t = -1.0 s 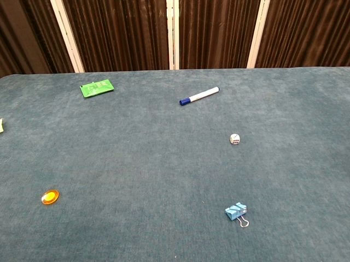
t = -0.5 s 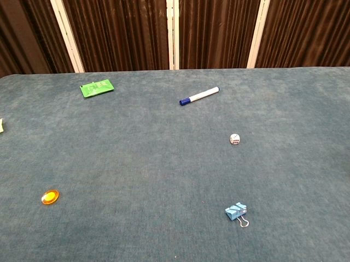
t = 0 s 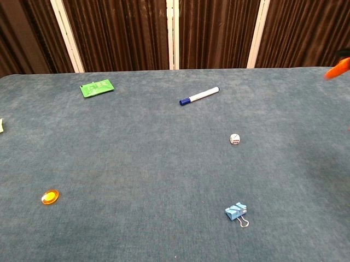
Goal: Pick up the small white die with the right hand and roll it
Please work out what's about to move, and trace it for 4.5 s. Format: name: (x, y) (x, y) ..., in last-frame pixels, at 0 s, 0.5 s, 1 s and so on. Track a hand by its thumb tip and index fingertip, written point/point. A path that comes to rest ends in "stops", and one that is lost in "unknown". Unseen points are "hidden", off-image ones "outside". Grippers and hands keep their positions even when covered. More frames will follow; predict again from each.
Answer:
small white die: (235, 139) (235, 139) (235, 139) (235, 139) (235, 140) (231, 131) (257, 96) (280, 97) (289, 151) (296, 153)
right robot hand with orange fingertips: (349, 128)/(325, 77) (267, 129)/(256, 109) (244, 142)/(236, 123) (239, 145)/(234, 130) (236, 145)/(234, 134) (231, 135)/(229, 126) (257, 100)/(255, 91) (282, 88)/(276, 78) (306, 97)/(292, 74) (343, 116)/(324, 71)

